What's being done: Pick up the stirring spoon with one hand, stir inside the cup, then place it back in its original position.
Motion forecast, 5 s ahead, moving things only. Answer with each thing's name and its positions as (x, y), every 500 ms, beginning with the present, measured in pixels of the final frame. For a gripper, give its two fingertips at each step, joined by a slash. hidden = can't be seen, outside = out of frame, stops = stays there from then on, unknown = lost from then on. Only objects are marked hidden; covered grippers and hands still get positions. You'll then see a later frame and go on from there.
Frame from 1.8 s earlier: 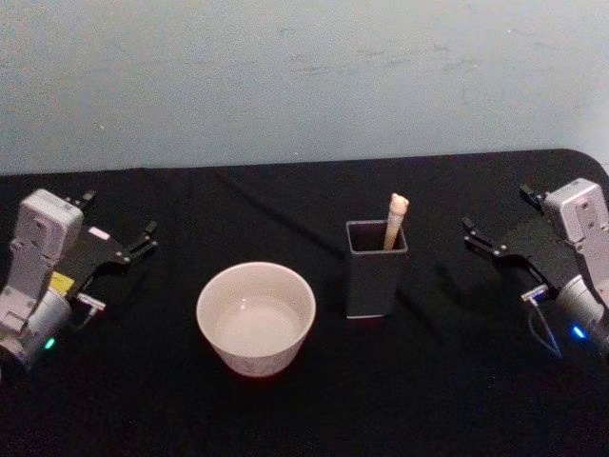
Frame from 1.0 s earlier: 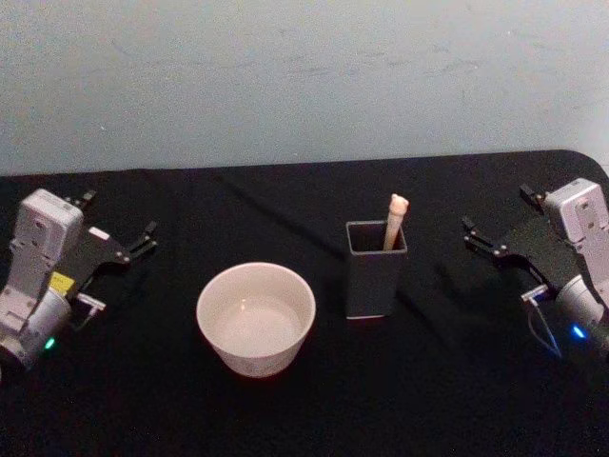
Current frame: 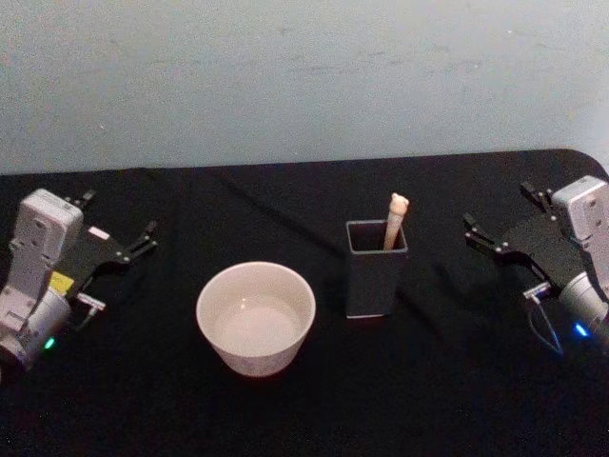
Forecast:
robot's right gripper: (471, 219)/(526, 188) (471, 223)/(524, 192) (432, 257)/(478, 218) (404, 244)/(448, 207) (388, 224)/(431, 191) (383, 222)/(425, 191) (379, 218)/(421, 188) (379, 217)/(421, 187) (380, 216)/(420, 188) (389, 209)/(410, 193) (396, 205)/(406, 198)

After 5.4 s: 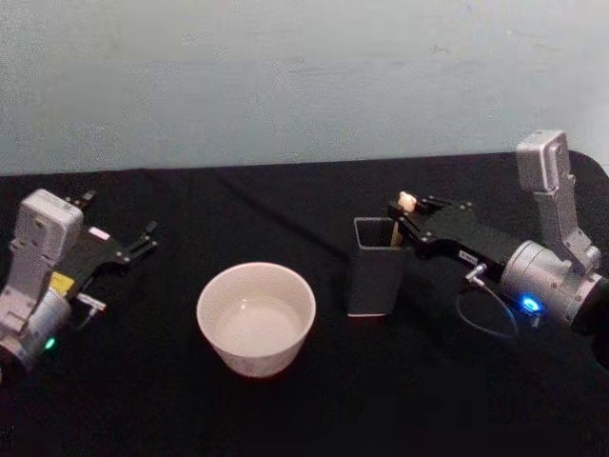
metal spoon with cream bear handle: (393, 248) (391, 238) (398, 202) (402, 162) (363, 160) (320, 201) (293, 245) (272, 285) (257, 296) (249, 282) (256, 273)
robot's right gripper: (396, 205)/(406, 199) (397, 193)/(406, 187) (409, 159)/(418, 153) (420, 112)/(430, 106) (384, 98)/(393, 92) (329, 147)/(338, 139) (294, 210)/(302, 200) (268, 247)/(275, 236) (242, 276)/(248, 263) (226, 259)/(233, 247) (243, 222)/(251, 212)

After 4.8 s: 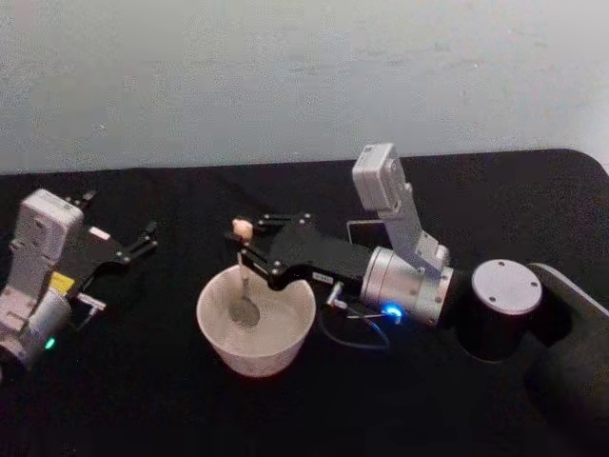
metal spoon with cream bear handle: (244, 274) (275, 270) (281, 292) (279, 290) (277, 275) (275, 260) (284, 281) (270, 302) (254, 292) (262, 272) (272, 272)
robot's right gripper: (232, 235)/(240, 224) (267, 222)/(275, 212) (278, 249)/(285, 238) (251, 275)/(258, 263) (236, 243)/(244, 232) (262, 214)/(271, 204) (278, 246)/(286, 235) (262, 273)/(269, 260) (241, 268)/(248, 256) (249, 226)/(258, 216) (277, 240)/(284, 229)

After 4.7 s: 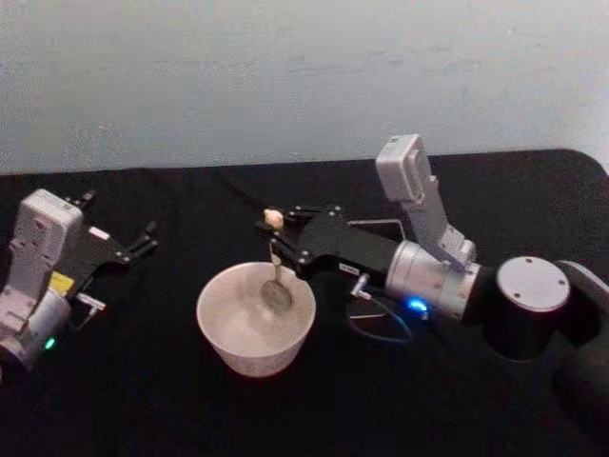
metal spoon with cream bear handle: (275, 262) (269, 280) (262, 299) (266, 285) (272, 264) (280, 240) (308, 195) (346, 171) (389, 162) (402, 181) (395, 209)
robot's right gripper: (263, 224)/(271, 213) (277, 259)/(284, 248) (255, 275)/(263, 263) (260, 232)/(268, 222) (265, 223)/(273, 213) (278, 197)/(288, 188) (310, 147)/(320, 140) (362, 108)/(372, 103) (404, 112)/(414, 107) (414, 134)/(424, 127) (401, 163)/(411, 155)

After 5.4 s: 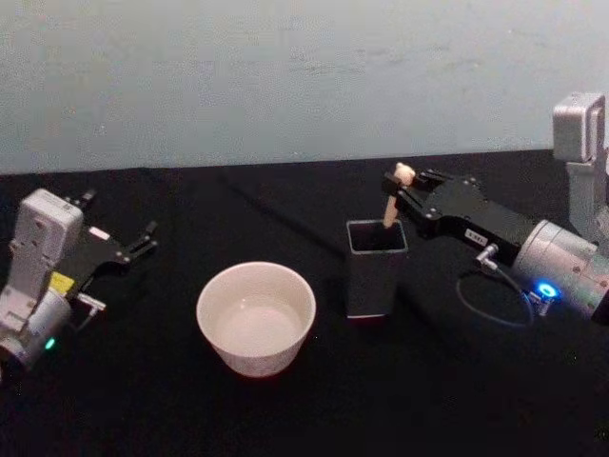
metal spoon with cream bear handle: (387, 225) (385, 234) (382, 244) (380, 253) (382, 251) (383, 250) stops
robot's right gripper: (391, 179)/(401, 172) (384, 199)/(393, 192) (380, 210)/(389, 204) (379, 213)/(388, 207) (382, 212)/(391, 206) (384, 211)/(393, 205) (384, 211)/(393, 205) (375, 215)/(398, 200) (367, 221)/(407, 195) (367, 220)/(408, 192) (403, 145)/(458, 120)

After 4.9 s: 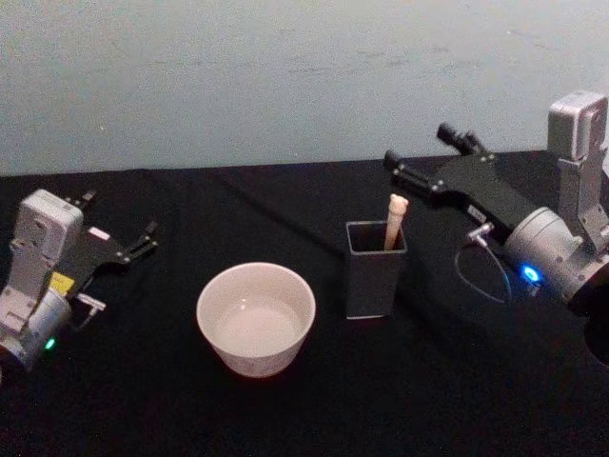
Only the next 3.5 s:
robot's right gripper: (392, 157)/(443, 131) (434, 172)/(494, 149) (434, 217)/(490, 193) stops

